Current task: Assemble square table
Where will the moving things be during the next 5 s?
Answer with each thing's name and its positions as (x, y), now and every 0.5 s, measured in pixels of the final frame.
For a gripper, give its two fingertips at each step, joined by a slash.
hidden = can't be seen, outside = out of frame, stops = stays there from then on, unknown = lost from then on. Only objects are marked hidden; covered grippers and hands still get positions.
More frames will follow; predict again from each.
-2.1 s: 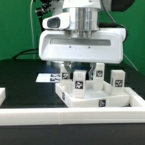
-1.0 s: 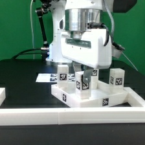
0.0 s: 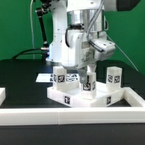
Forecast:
white table leg with tags: (89, 87) (89, 87) (89, 87) (89, 87) (89, 87) (89, 87) (88, 87) (90, 87) (93, 88) (95, 88) (98, 88)
white table leg with tags: (85, 76) (85, 76) (85, 76) (85, 76) (85, 76) (85, 76) (85, 76) (83, 76) (81, 76) (80, 76) (80, 76)
gripper: (90, 80)/(86, 82) (90, 79)/(84, 84) (86, 79)/(89, 85) (81, 80)/(93, 84) (76, 80)/(98, 83) (77, 79)/(100, 82) (83, 80)/(93, 81) (83, 80)/(92, 82) (89, 80)/(93, 82) (94, 80)/(93, 83) (98, 80)/(93, 82)

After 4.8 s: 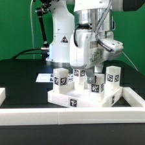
white table leg with tags: (97, 88) (99, 89) (99, 89) (99, 89) (99, 89) (99, 89) (99, 89) (97, 89) (98, 89) (99, 89) (101, 89)
gripper: (97, 80)/(93, 83) (99, 80)/(93, 83) (100, 79)/(92, 84) (95, 79)/(101, 84) (93, 80)/(108, 84) (89, 82)/(111, 85) (86, 82)/(111, 84) (92, 82)/(104, 83) (93, 82)/(103, 84) (96, 82)/(101, 84) (100, 81)/(101, 84)

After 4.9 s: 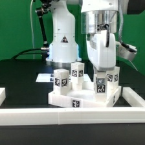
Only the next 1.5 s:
white square tabletop: (86, 95) (86, 96) (90, 95) (89, 96)
white table leg with tags: (101, 89) (104, 89) (109, 89) (109, 89)
white table leg with tags: (61, 83) (63, 84) (67, 84) (67, 84)
white table leg with tags: (112, 79) (111, 78) (116, 78) (115, 78)
gripper: (99, 81)/(101, 84) (105, 81)/(102, 84) (111, 81)/(107, 84) (111, 81)/(106, 85)

